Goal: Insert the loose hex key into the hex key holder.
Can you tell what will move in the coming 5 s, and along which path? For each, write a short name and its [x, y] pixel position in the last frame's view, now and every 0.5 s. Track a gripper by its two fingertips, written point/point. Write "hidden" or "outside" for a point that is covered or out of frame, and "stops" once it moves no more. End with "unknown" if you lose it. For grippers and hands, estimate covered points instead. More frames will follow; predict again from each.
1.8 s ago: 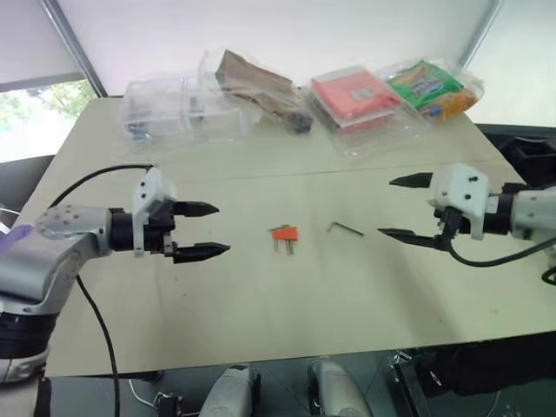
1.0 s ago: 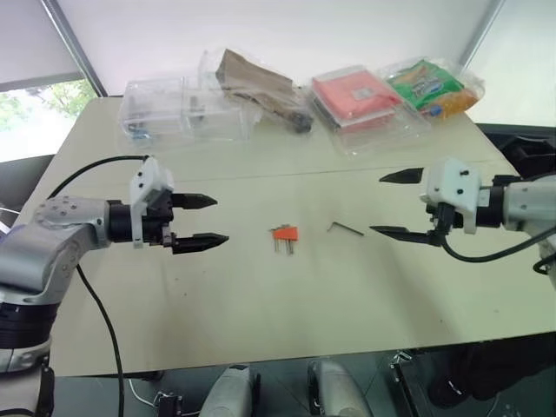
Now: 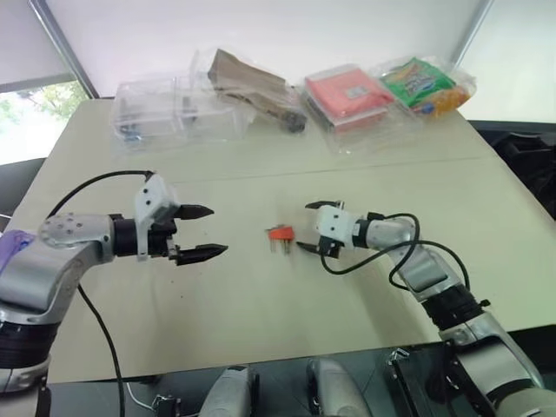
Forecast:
orange hex key holder: [281, 235] [278, 236] [275, 237] [271, 232] [277, 202] [282, 173] [271, 172] [267, 175] [268, 175] [261, 178] [256, 180]
left gripper: [215, 212]/[228, 248] [213, 210]/[228, 245] [211, 209]/[228, 243] [211, 205]/[230, 238] [222, 190]/[239, 222] [232, 175]/[249, 206] [257, 162]/[272, 191] [270, 164]/[280, 181] [272, 169]/[278, 175] [266, 174]/[271, 180] [261, 177]/[266, 182]
right gripper: [304, 207]/[295, 242] [299, 210]/[290, 245] [294, 213]/[284, 247] [287, 212]/[276, 242] [289, 197]/[284, 202] [291, 182]/[293, 163] [284, 181]/[282, 161] [279, 182]/[278, 162] [277, 184]/[279, 160] [312, 170]/[303, 184] [333, 174]/[319, 207]

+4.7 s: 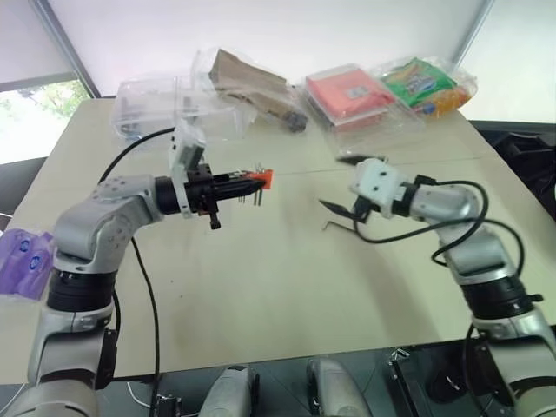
orange hex key holder: [256, 181] [256, 180] [256, 179] [258, 175] [273, 166] [282, 159] [284, 157] stops
dark L-shaped hex key: [340, 228] [339, 227] [338, 227] [336, 208] [336, 118] [323, 86] [311, 98] [300, 109] [294, 115] stops
left gripper: [261, 177]/[266, 182] [261, 177]/[266, 182] [261, 176]/[267, 181] [264, 173]/[269, 178] [278, 163]/[283, 168] [285, 156]/[291, 161] [287, 154]/[292, 159] stops
right gripper: [335, 159]/[319, 201] [331, 183]/[319, 210] [327, 208]/[320, 220] [328, 200]/[324, 202] [339, 100]/[334, 102] [328, 62]/[323, 65] [315, 74]/[310, 77] [302, 86]/[297, 89] [295, 90]/[289, 95] stops

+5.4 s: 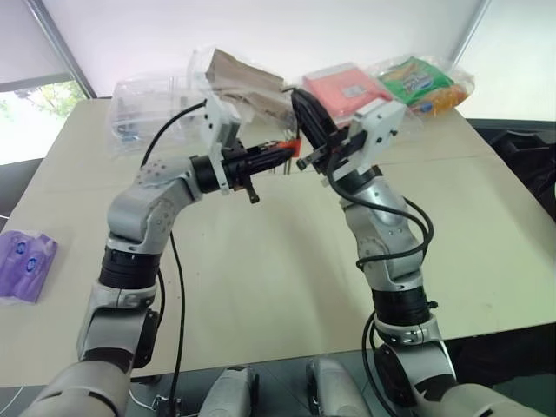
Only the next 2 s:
orange hex key holder: [286, 151] [285, 151] [284, 142] [296, 169] [318, 222]
dark L-shaped hex key: [296, 113] [296, 121] [295, 138] [307, 173] [327, 228]
left gripper: [289, 148]/[295, 152] [288, 148]/[294, 152] [289, 137]/[294, 141] [301, 165]/[306, 169] [322, 218]/[328, 222]
right gripper: [297, 89]/[292, 92] [301, 96]/[296, 100] [322, 121]/[302, 133] [383, 161]/[359, 175] [410, 168]/[385, 181]

